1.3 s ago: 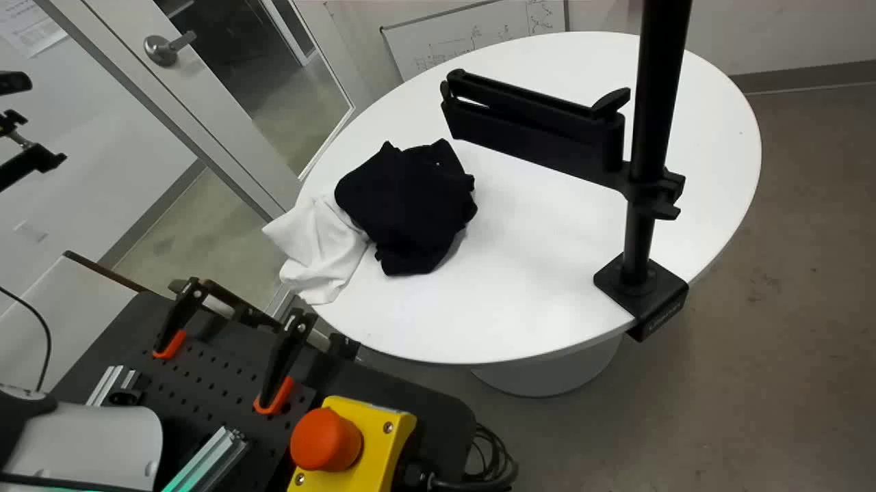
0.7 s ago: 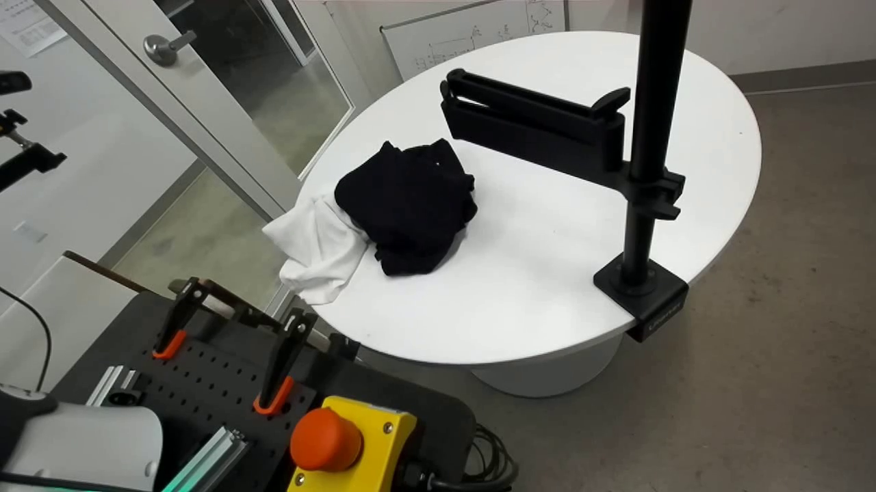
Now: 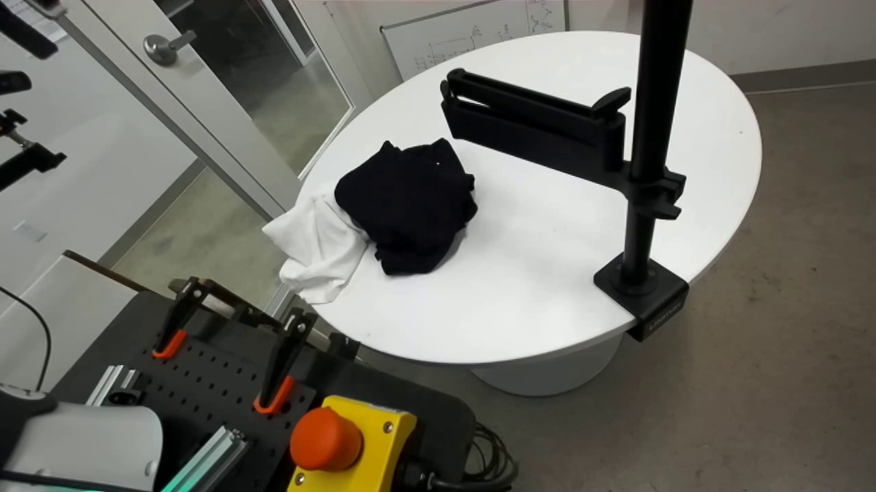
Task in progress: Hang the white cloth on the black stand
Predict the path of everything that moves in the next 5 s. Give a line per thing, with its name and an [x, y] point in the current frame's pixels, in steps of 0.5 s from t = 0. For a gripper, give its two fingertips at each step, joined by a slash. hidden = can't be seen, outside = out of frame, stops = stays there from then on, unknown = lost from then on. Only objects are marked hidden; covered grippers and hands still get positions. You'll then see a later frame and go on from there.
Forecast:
gripper: [63, 12]/[55, 51] [150, 59]/[144, 94] [163, 63]/[156, 97] [201, 91]/[194, 124] [231, 120]/[219, 146] [288, 151]/[261, 170] [307, 180]/[275, 194] [309, 192]/[276, 203] [314, 196]/[282, 208] [313, 203]/[294, 210] [306, 208]/[306, 208]

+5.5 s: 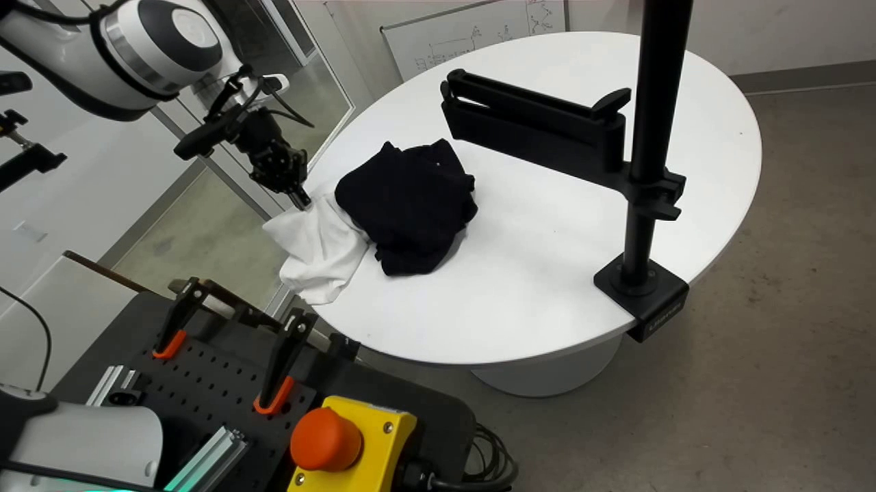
white cloth with blue stripes: [318, 246] [302, 225] [287, 205] [272, 191] [261, 179] [271, 165] [300, 151] [337, 129] [388, 103] [433, 108] [478, 114]
gripper: [308, 207]/[308, 207] [288, 173]/[288, 173] [243, 132]/[243, 132] [194, 94]/[194, 94] [151, 31]/[151, 31] outside outside outside outside outside outside

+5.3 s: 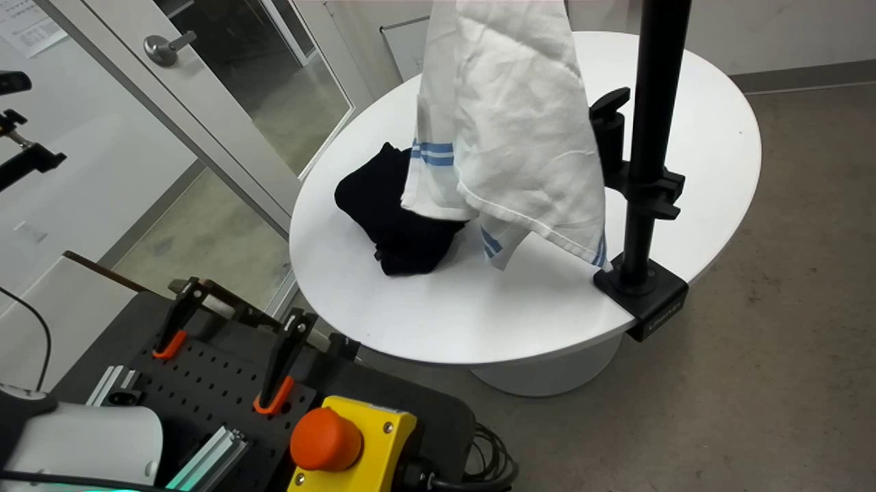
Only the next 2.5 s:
white cloth with blue stripes: [508, 118] [514, 122] [520, 126] [519, 124] [521, 128] [527, 146]

